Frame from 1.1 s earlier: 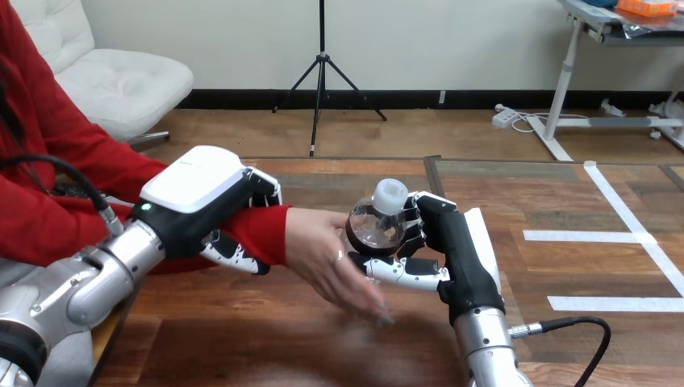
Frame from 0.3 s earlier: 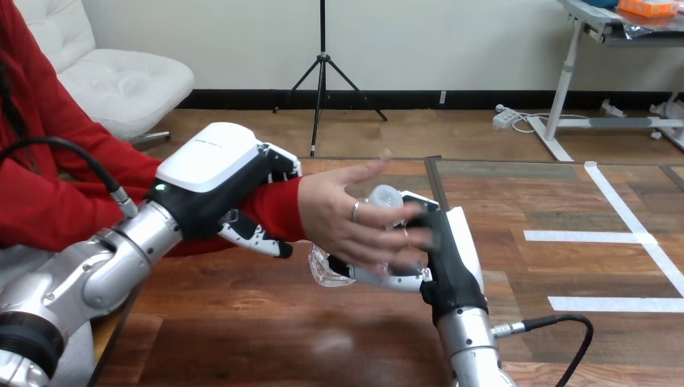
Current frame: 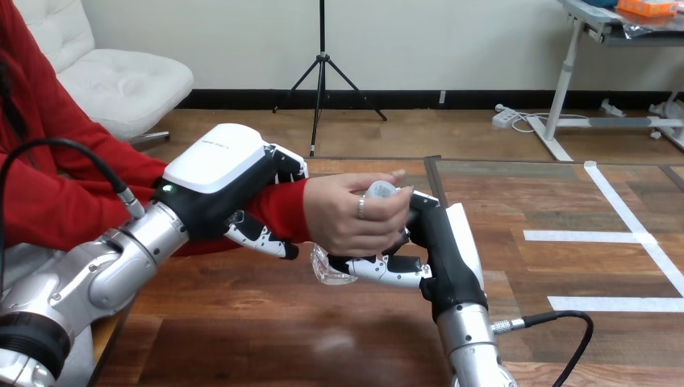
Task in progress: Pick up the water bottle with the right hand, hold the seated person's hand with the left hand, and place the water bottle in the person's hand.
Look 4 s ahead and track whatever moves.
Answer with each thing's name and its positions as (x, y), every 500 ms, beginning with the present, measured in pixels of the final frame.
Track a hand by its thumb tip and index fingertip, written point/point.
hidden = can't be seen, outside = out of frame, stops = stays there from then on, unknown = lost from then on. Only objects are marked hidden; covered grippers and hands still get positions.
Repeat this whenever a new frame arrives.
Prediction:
left robot hand: (296, 253)/(300, 184) (299, 251)/(303, 183) (300, 250)/(305, 182) (301, 249)/(306, 181) (300, 248)/(306, 179) (308, 250)/(322, 175) (337, 239)/(349, 129) (344, 236)/(353, 99) (348, 234)/(356, 80)
right robot hand: (328, 260)/(382, 215) (329, 259)/(383, 215) (329, 258)/(384, 214) (330, 257)/(384, 213) (330, 255)/(385, 212) (329, 259)/(383, 212) (323, 251)/(385, 184) (336, 247)/(393, 178) (344, 245)/(398, 174)
person's hand: (404, 173)/(411, 189) (409, 181)/(410, 189) (410, 182)/(411, 189) (410, 181)/(411, 188) (410, 179)/(411, 186) (406, 175)/(410, 182) (397, 166)/(404, 168) (388, 162)/(395, 165) (383, 159)/(390, 163)

